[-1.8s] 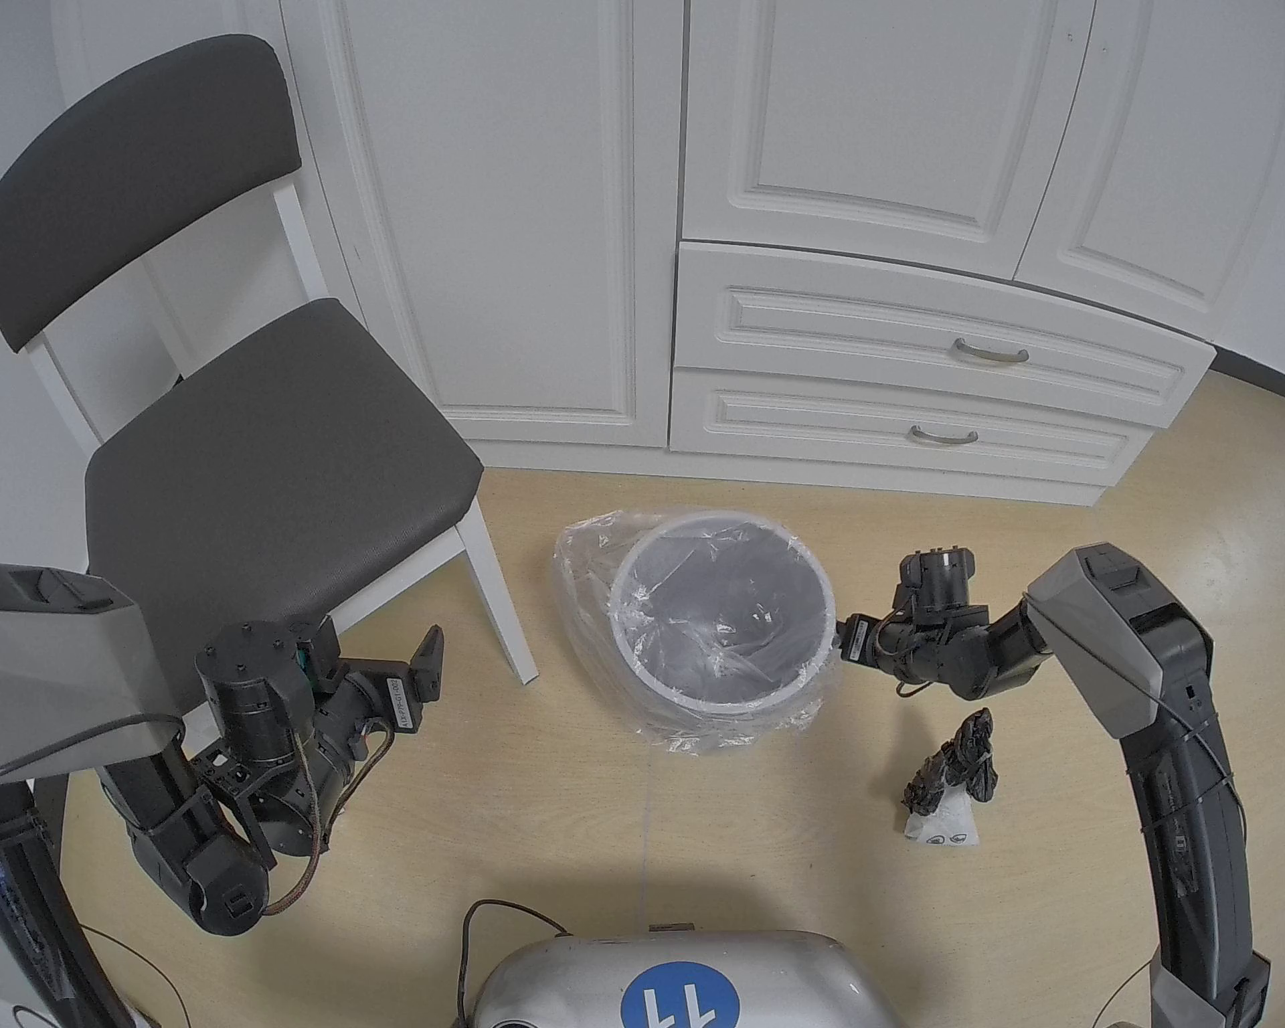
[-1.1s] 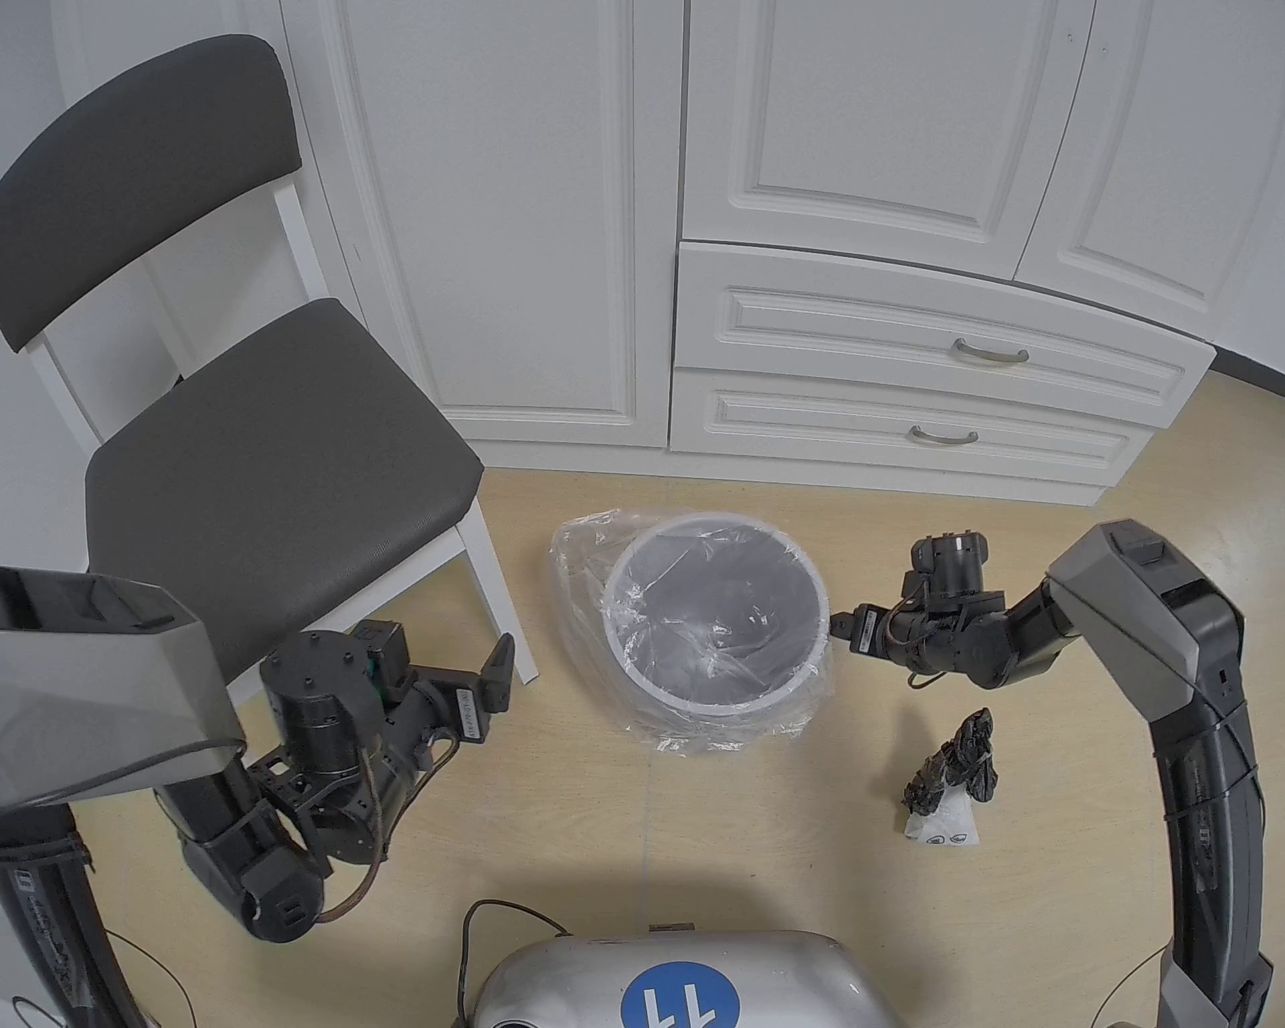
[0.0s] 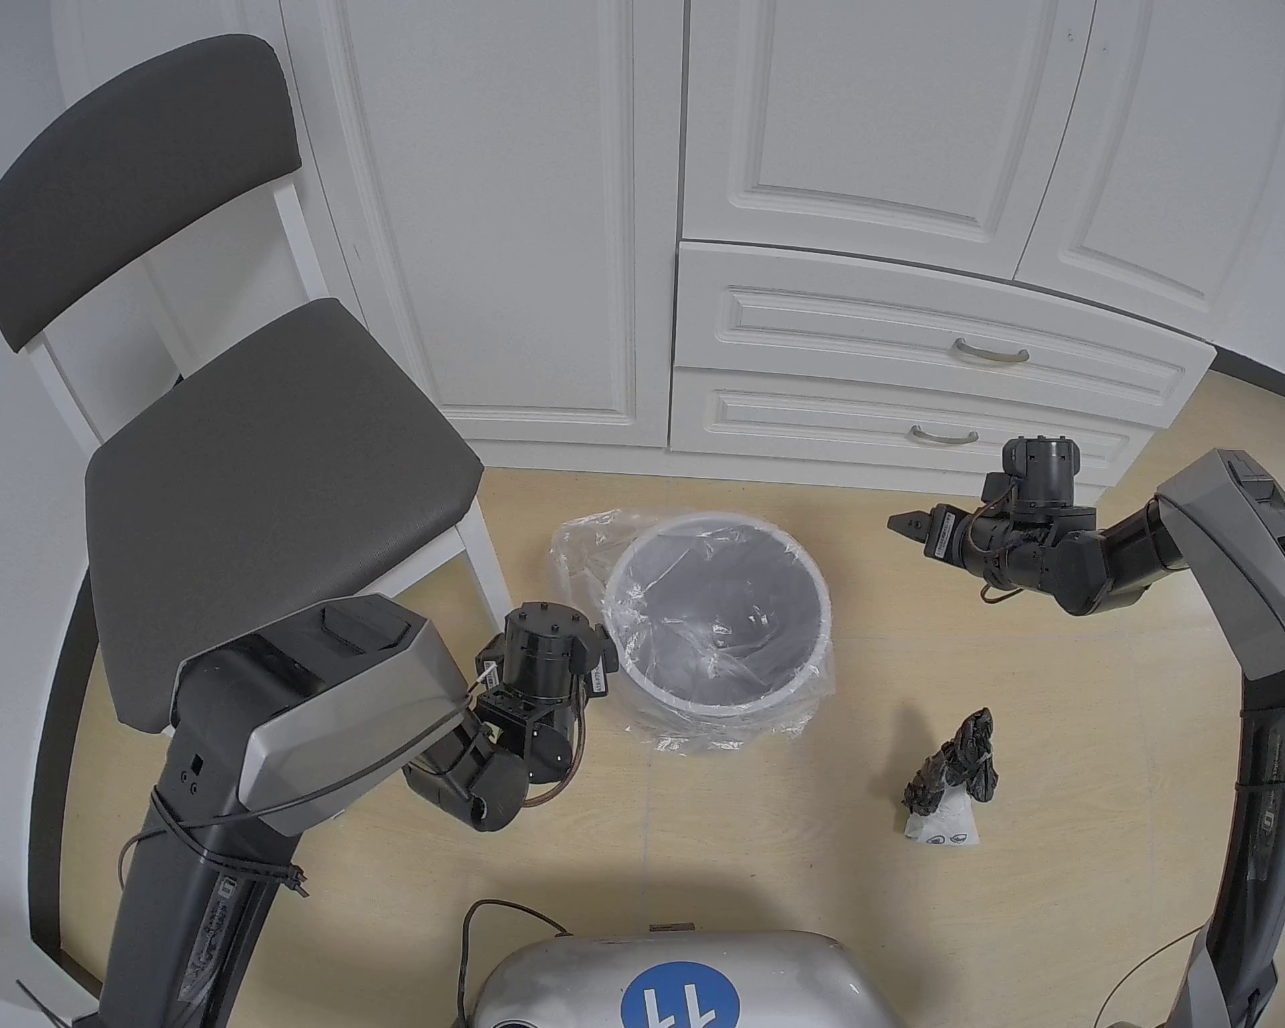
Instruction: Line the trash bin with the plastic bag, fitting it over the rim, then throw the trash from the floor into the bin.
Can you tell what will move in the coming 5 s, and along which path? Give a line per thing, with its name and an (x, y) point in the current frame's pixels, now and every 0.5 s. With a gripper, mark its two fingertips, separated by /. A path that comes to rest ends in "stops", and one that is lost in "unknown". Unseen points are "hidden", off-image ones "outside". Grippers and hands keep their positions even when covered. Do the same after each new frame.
gray trash bin with white rim: (717, 620) (726, 615) (727, 616) (727, 616) (727, 616) (721, 618) (673, 647) (673, 647) (673, 647) (673, 647) (690, 644)
clear plastic bag: (697, 628) (709, 628) (716, 635) (719, 643) (717, 645) (712, 646) (665, 669) (666, 669) (666, 669) (667, 669) (679, 667)
robot's left gripper: (506, 638)/(598, 629) (526, 657)/(612, 649) (546, 689)/(630, 690) (541, 730)/(627, 737) (529, 731)/(621, 739) (518, 736)/(613, 746) (501, 742)/(598, 751) (478, 711)/(575, 713) (491, 658)/(582, 650) (563, 687)/(655, 684) (605, 705)/(700, 701)
robot's right gripper: (894, 525)/(960, 549) (898, 530)/(964, 554) (899, 556)/(965, 573) (903, 571)/(970, 583) (891, 569)/(961, 581) (815, 517)/(880, 549) (789, 599)/(854, 628) (827, 588)/(896, 612) (830, 572)/(902, 595) stops

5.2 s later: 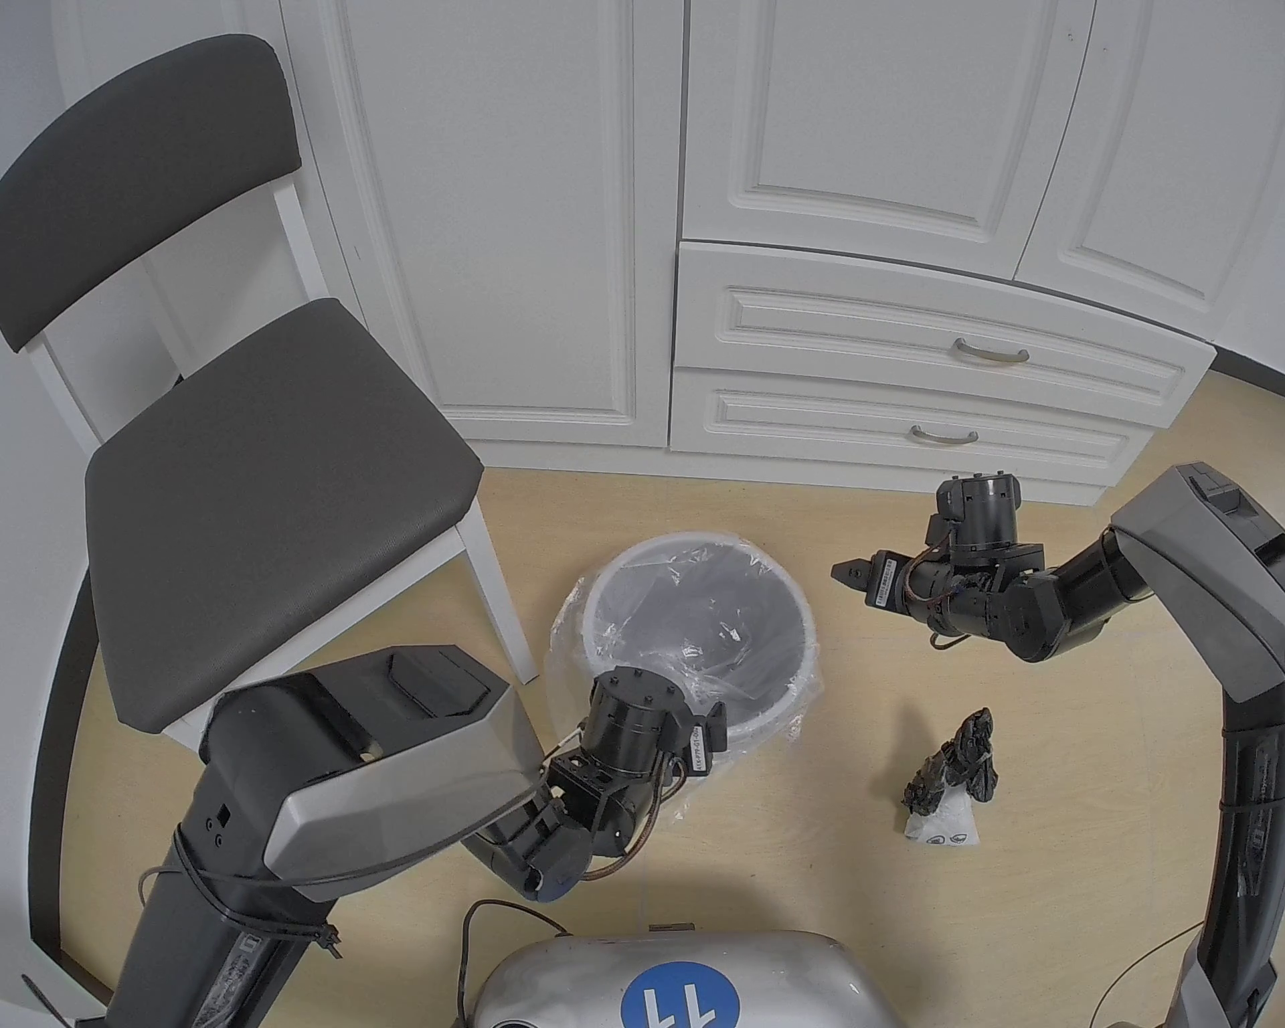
crumpled black and white trash: (950, 783) (950, 783) (950, 783) (950, 783) (950, 783) (950, 783) (950, 783) (950, 783) (944, 783) (943, 759) (954, 695)
robot's left gripper: (622, 709)/(718, 707) (635, 745)/(733, 742) (587, 776)/(690, 777) (538, 766)/(649, 775) (465, 725)/(584, 743) (396, 665)/(518, 685) (373, 641)/(495, 661) (374, 638)/(496, 659) (373, 635)/(496, 656) (377, 628)/(505, 656) (365, 608)/(497, 637)
robot's right gripper: (838, 572)/(912, 592) (838, 578)/(912, 596) (842, 586)/(918, 599) (882, 630)/(963, 618) (953, 680)/(1032, 665) (962, 702)/(1030, 698) (944, 723)/(1008, 730) (933, 762)/(997, 769) (954, 764)/(976, 767) (965, 746)/(968, 747) (988, 686)/(992, 686)

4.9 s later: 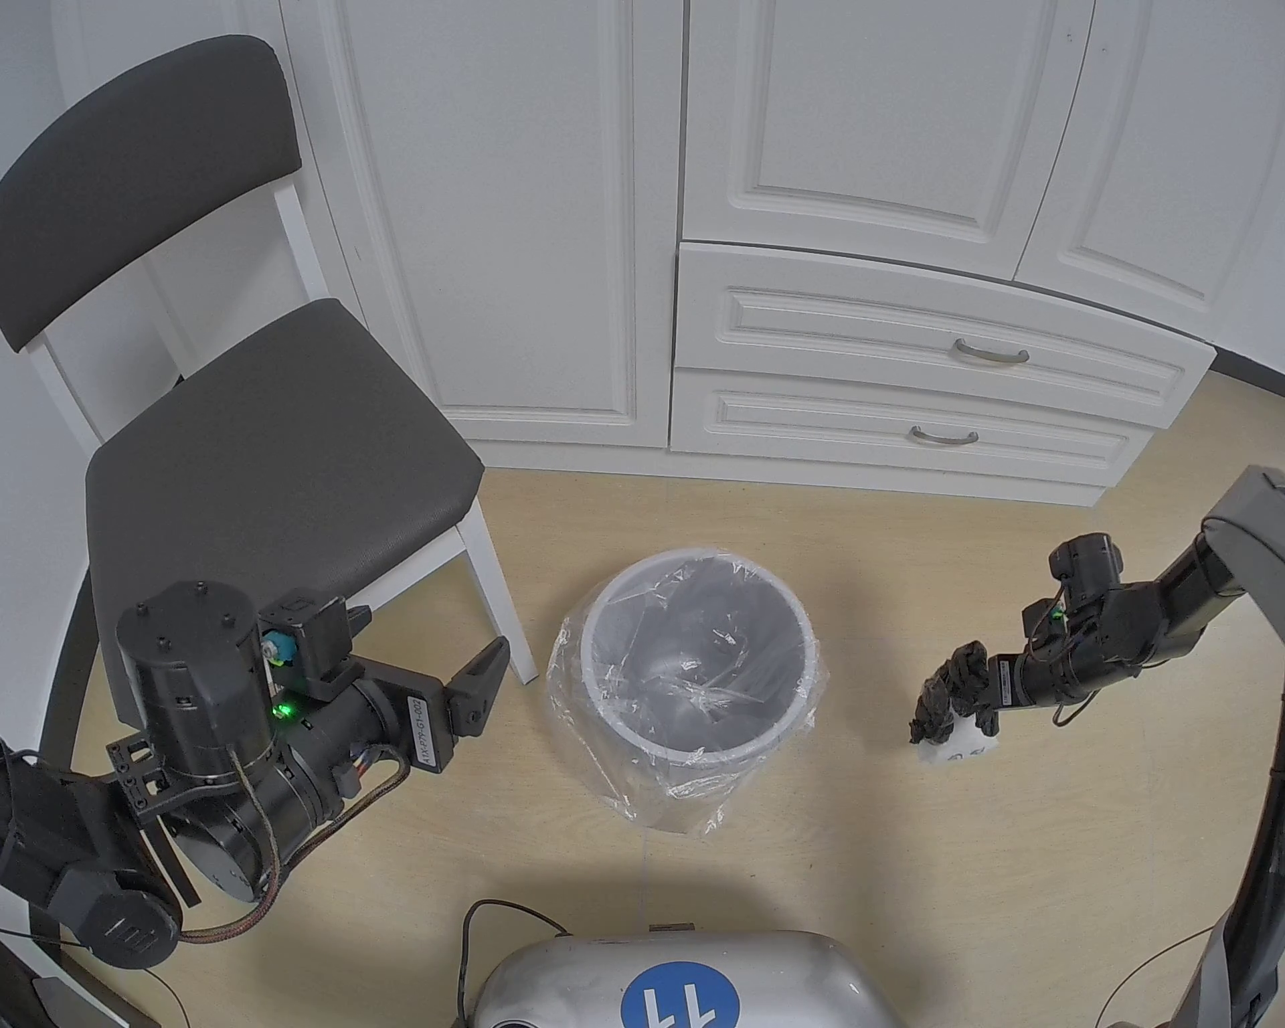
crumpled black and white trash: (956, 705) (948, 657) (944, 616) (854, 586) (730, 612) (702, 635) (700, 650) (698, 662) (697, 675) stops
robot's left gripper: (369, 615)/(500, 645) (340, 580)/(475, 607) (319, 553)/(452, 574) (289, 514)/(417, 526) (255, 489)/(377, 495) (239, 478)/(357, 480) (233, 474)/(351, 474) stops
robot's right gripper: (984, 701)/(988, 700) (985, 652)/(989, 652) (992, 620)/(996, 619) (904, 583)/(909, 583) (755, 617)/(761, 617) (715, 631)/(721, 632) (731, 675)/(736, 675) (741, 720)/(745, 720) (718, 679)/(723, 679) (708, 668)/(712, 669) (706, 684)/(711, 684)

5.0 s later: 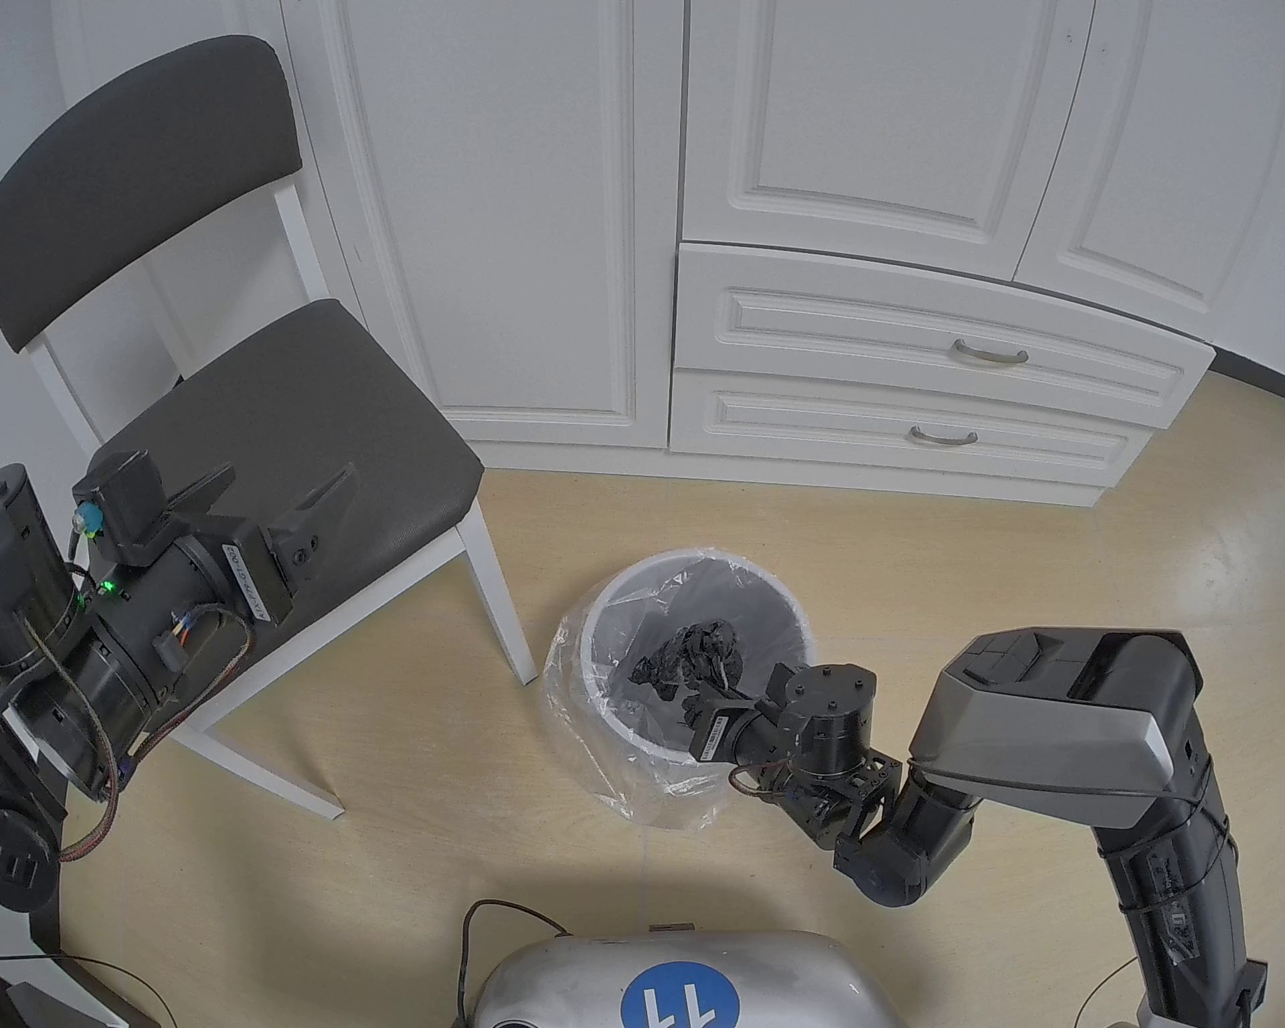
robot's left gripper: (231, 472)/(348, 473) (231, 472)/(348, 472) (231, 472)/(348, 472) (231, 472)/(348, 473) (250, 487)/(368, 496) (317, 550)/(440, 575) (281, 501)/(407, 520) (217, 478)/(341, 501) (34, 516)/(125, 527) outside outside
robot's right gripper: (706, 684)/(711, 684) (701, 693)/(706, 693) (653, 678)/(737, 684) (622, 661)/(712, 666) (688, 594)/(788, 595) (885, 538)/(986, 528) (975, 550)/(1068, 546) (1022, 559)/(1117, 547) (1177, 567)/(1254, 576) outside outside

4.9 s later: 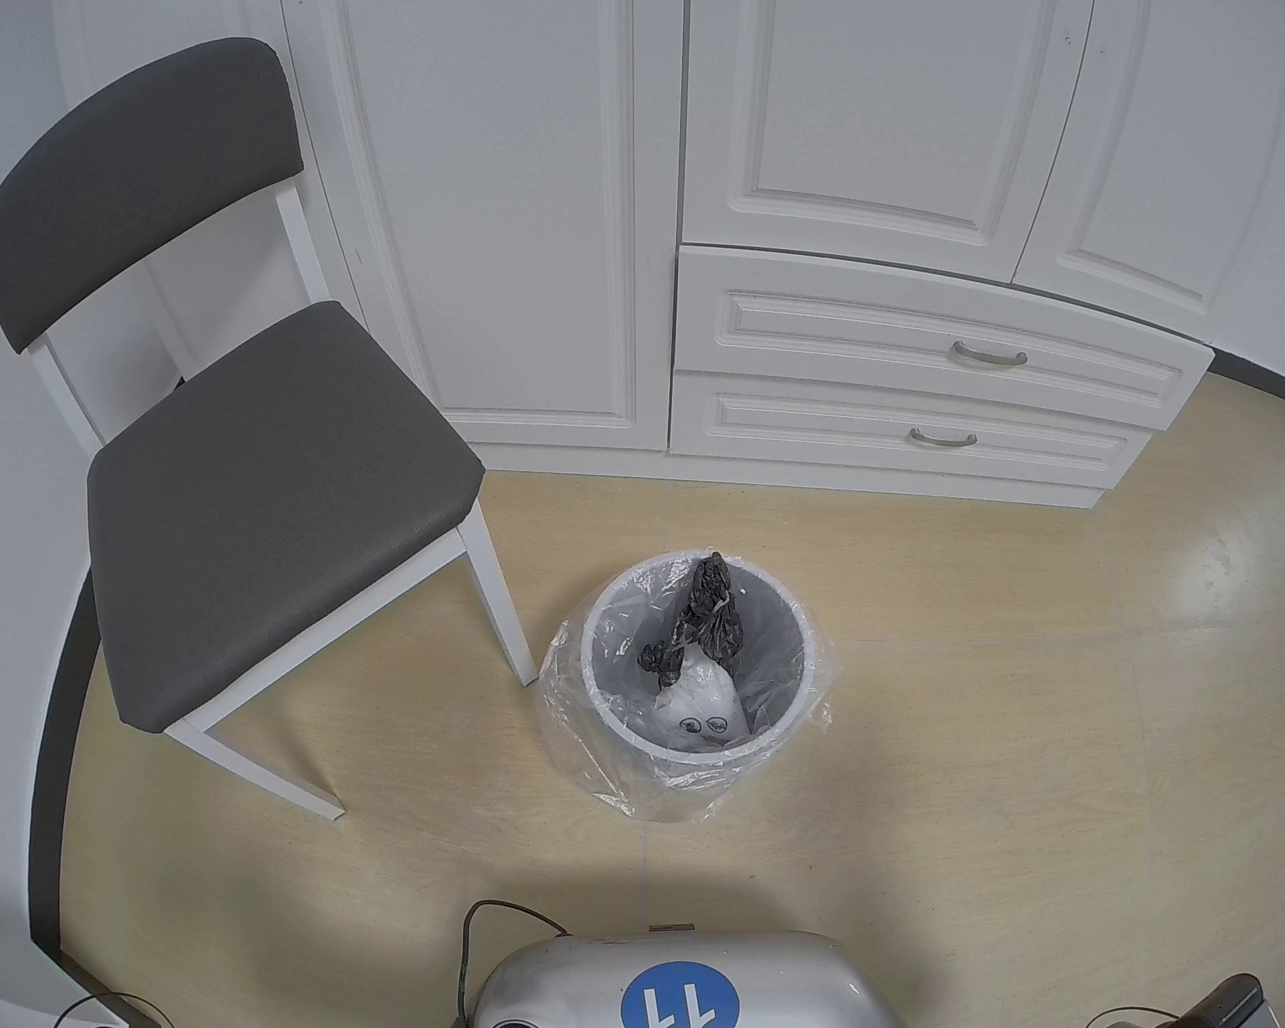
robot's left gripper: outside outside outside outside outside/(11, 812) outside/(40, 830) (13, 832)/(105, 872) (26, 845)/(118, 884) (55, 859)/(150, 910) stops
robot's right gripper: outside outside outside outside outside outside (1213, 858)/(1275, 815) (1210, 861)/(1277, 813) (1201, 871)/(1271, 816) (1183, 896)/(1249, 828) (1191, 882)/(1264, 820)

